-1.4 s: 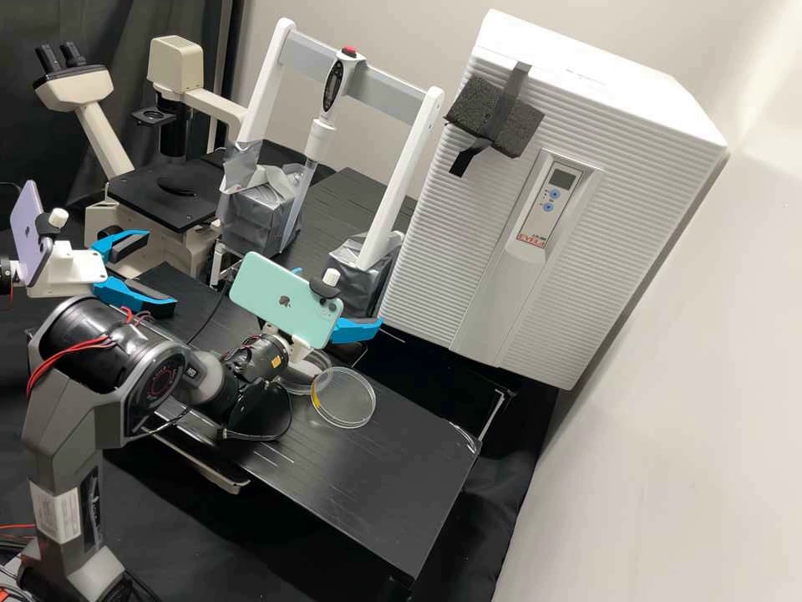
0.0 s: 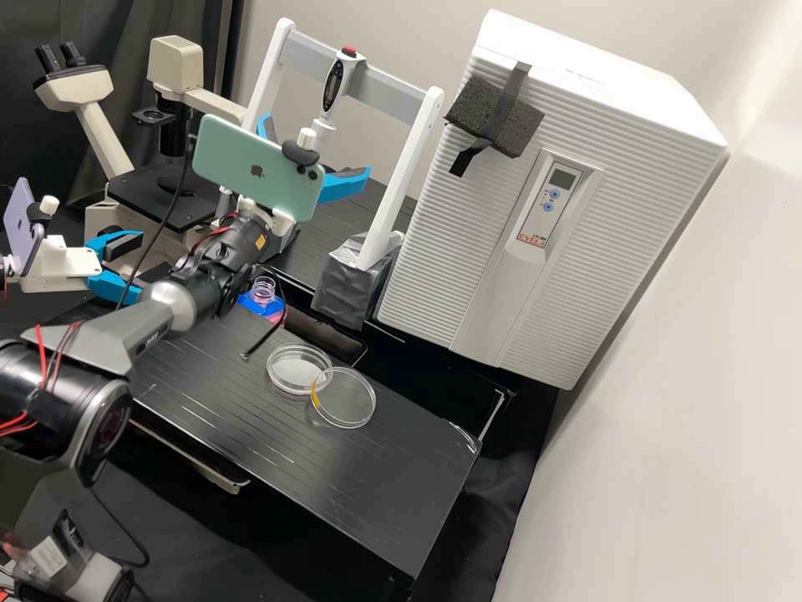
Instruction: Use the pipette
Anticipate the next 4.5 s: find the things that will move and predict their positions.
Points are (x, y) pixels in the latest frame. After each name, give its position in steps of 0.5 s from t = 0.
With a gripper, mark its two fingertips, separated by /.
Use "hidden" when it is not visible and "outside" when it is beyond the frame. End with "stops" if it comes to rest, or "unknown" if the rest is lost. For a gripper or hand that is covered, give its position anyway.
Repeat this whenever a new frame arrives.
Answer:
white pipette with red button: (322, 135) (322, 135) (322, 135) (322, 135) (322, 135) (323, 136) (326, 138) (329, 140) (332, 133) (335, 123)
robot's left gripper: (153, 295)/(128, 238) (152, 296)/(127, 239) (151, 293)/(125, 239) (155, 291)/(129, 236) (157, 288)/(131, 233) (132, 239)/(105, 190) (121, 227)/(95, 178) (117, 224)/(92, 176) (116, 228)/(91, 179) (117, 228)/(92, 182)
robot's right gripper: (367, 173)/(269, 119) (376, 145)/(283, 100) (347, 133)/(319, 120) (350, 139)/(323, 126) (350, 137)/(322, 124) (350, 136)/(323, 123) (349, 138)/(322, 125) (349, 139)/(322, 125) (344, 135)/(317, 121) (361, 113)/(333, 98)

